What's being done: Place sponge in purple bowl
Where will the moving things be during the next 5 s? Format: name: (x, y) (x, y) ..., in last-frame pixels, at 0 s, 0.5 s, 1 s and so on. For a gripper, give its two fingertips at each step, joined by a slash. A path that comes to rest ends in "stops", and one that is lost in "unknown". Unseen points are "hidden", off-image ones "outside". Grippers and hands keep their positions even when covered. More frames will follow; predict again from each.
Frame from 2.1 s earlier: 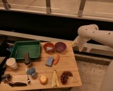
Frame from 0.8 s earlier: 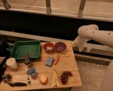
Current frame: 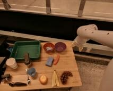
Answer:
robot's right gripper: (72, 46)/(82, 50) (63, 46)/(72, 49) (53, 49)/(63, 51) (53, 49)/(63, 51) (48, 53)/(58, 55) (47, 55)/(56, 56) (47, 55)/(56, 56) (46, 56)/(55, 58) (46, 58)/(55, 59) (46, 59)/(54, 60) (49, 60)/(52, 60)

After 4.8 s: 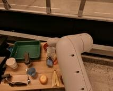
blue sponge: (50, 62) (50, 62) (52, 56) (55, 49) (56, 48) (56, 43) (58, 40) (60, 41) (60, 43) (57, 46) (59, 47)
robot's right gripper: (47, 60)/(52, 61) (50, 60)/(50, 60) (52, 54)/(52, 54) (56, 44)/(57, 44) (56, 44)/(56, 44) (56, 40)/(57, 40) (58, 35)/(59, 35) (62, 37)/(63, 37) (59, 38)/(64, 42) (54, 40)/(62, 46) (54, 40)/(62, 46)

